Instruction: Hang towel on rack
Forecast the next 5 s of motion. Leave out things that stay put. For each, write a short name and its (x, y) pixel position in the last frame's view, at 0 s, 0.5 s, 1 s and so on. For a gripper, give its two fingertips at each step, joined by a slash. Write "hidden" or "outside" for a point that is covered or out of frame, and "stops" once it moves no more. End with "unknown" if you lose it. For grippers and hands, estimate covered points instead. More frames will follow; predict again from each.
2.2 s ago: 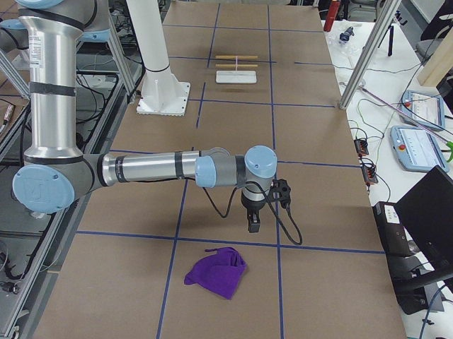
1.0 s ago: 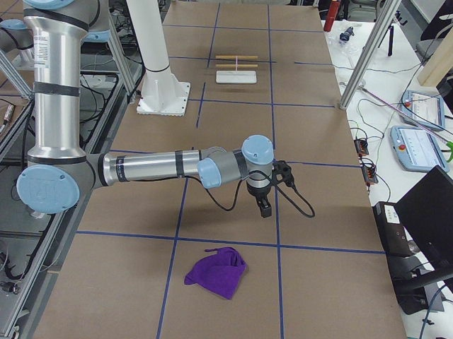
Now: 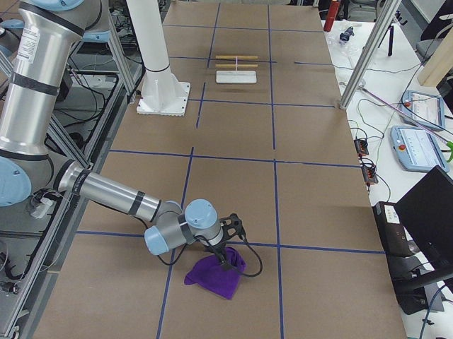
purple towel: (218, 272) (218, 272) (218, 272) (219, 271) (222, 268) (233, 234) (245, 194) (256, 159) (267, 123) (264, 105) (261, 91)
robot's left gripper: outside outside outside outside outside outside outside (277, 7)/(273, 11) (277, 27)/(278, 26) (271, 48)/(276, 46) (266, 58)/(273, 54)
robot's right gripper: (218, 245)/(227, 266) (207, 254)/(214, 272) (202, 255)/(209, 270) (205, 263)/(206, 263) (212, 252)/(212, 253) (232, 222)/(232, 223) (254, 170)/(254, 170) (271, 131)/(271, 132) (268, 98)/(268, 98) (263, 76)/(263, 77) (262, 65)/(262, 66)

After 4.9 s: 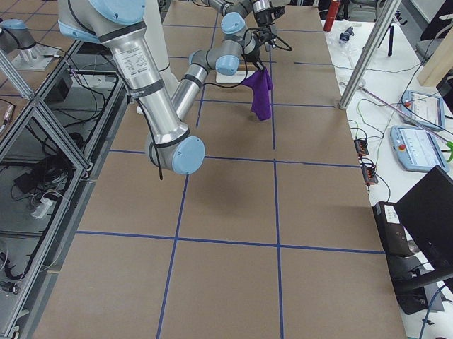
purple towel: (260, 92) (261, 85) (262, 78) (262, 74) (263, 73) (263, 73) (262, 74) (262, 75) (261, 81) (260, 90) (253, 83)
robot's left gripper: (266, 57)/(273, 53) (265, 62)/(275, 57) (264, 64)/(275, 59) (264, 64)/(275, 59) (262, 64)/(273, 58) (262, 64)/(272, 59) (266, 65)/(268, 63) (266, 64)/(268, 63) (267, 63)/(267, 63) (263, 59)/(263, 59) (251, 52)/(251, 52)
robot's right gripper: (262, 67)/(262, 67) (262, 59)/(262, 59) (263, 53)/(263, 54) (263, 51)/(263, 51) (264, 50)/(264, 50) (264, 50)/(264, 50) (264, 51)/(265, 51) (264, 52)/(265, 52) (262, 56)/(264, 60) (260, 69)/(265, 82) (263, 104)/(271, 116)

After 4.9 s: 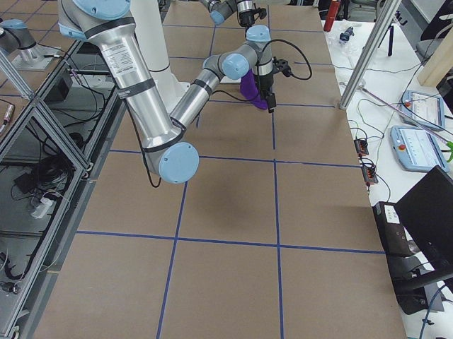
purple towel: (254, 85) (248, 67) (245, 62) (246, 68) stops
robot's left gripper: (253, 53)/(253, 53) (248, 41)/(248, 41) (251, 39)/(251, 39) (257, 34)/(254, 36) (269, 13)/(263, 19) outside/(261, 4) outside/(254, 2) outside/(253, 2) outside/(247, 3) stops
robot's right gripper: (263, 99)/(271, 110) (262, 131)/(271, 144) (256, 160)/(264, 174) (257, 184)/(266, 202) (250, 198)/(255, 220) (239, 210)/(241, 234) (233, 216)/(233, 241) (235, 215)/(235, 239) stops

